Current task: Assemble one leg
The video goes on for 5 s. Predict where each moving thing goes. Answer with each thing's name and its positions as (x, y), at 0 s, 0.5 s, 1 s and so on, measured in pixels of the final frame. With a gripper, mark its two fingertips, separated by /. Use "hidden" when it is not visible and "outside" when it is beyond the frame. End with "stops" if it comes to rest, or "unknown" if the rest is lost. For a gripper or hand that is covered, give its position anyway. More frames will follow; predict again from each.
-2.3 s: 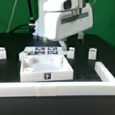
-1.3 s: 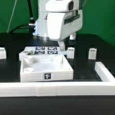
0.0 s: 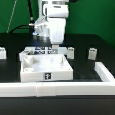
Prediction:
white square tabletop: (45, 67) (45, 67) (45, 67) (45, 68) (45, 68) (50, 69) (66, 71) (75, 73) (77, 75) stops
gripper: (55, 53)/(53, 49) (50, 56)/(48, 51) (48, 62)/(47, 56) (48, 61)/(48, 58) (48, 60)/(48, 59) (52, 60)/(52, 59) (68, 62)/(68, 61) (78, 65)/(77, 64) (78, 65)/(77, 64) (79, 68)/(76, 62) (79, 68)/(76, 61)

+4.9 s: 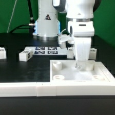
gripper: (79, 68)/(76, 61) (81, 58)/(79, 52) (81, 50)/(80, 46) (77, 48)/(85, 45) (78, 48)/(93, 46) (79, 47)/(96, 46) (83, 47)/(100, 46) (84, 47)/(101, 47) (84, 47)/(100, 47) (85, 50)/(100, 50) (85, 52)/(100, 53)

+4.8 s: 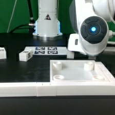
white table leg: (93, 53) (92, 53) (92, 53) (92, 51) (90, 45) (87, 46) (85, 45) (85, 47) (92, 44) (94, 44) (95, 44)
gripper: (86, 52)/(101, 53) (88, 53)/(98, 53) (89, 53)/(96, 53) (89, 49)/(96, 49) (88, 43)/(95, 43) (83, 45)/(90, 44) (81, 43)/(88, 42) (79, 46)/(87, 45) (89, 40)/(97, 39) (92, 39)/(100, 38) (91, 39)/(99, 38)

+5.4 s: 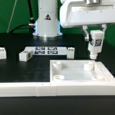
white table leg: (96, 44) (100, 47) (100, 51) (101, 58) (101, 64) (101, 66) (102, 66) stops
gripper: (90, 40)/(99, 39) (94, 44)/(103, 43) (94, 47)/(103, 46) (94, 55)/(103, 54) (95, 60)/(104, 59) (95, 62)/(104, 61) (90, 62)/(109, 60) (89, 62)/(109, 60) (92, 53)/(113, 51) (92, 57)/(112, 53) (95, 60)/outside

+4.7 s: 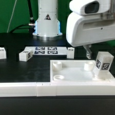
white table leg: (103, 66) (102, 67) (101, 67) (101, 67) (100, 67) (100, 67) (101, 67) stops
gripper: (93, 57)/(114, 53) (97, 63)/outside (97, 65)/(107, 63) (96, 65)/(106, 64) (96, 65)/(107, 65) (96, 64)/(105, 66) (97, 63)/(107, 67) (93, 62)/outside (90, 64)/(114, 64) (92, 66)/(111, 63) (97, 65)/(106, 64)

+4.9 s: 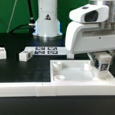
white table leg: (102, 67) (101, 68) (100, 67) (100, 67) (101, 68) (101, 68) (101, 68) (101, 68) (100, 68) stops
gripper: (97, 65)/(106, 64) (95, 66)/(105, 65) (96, 65)/(106, 66) (98, 64)/(105, 67) (100, 63)/(107, 68) (91, 63)/(113, 67) (89, 65)/(113, 64) (92, 65)/(110, 63) (96, 64)/(106, 64) (94, 63)/(105, 65) (95, 62)/(102, 65)

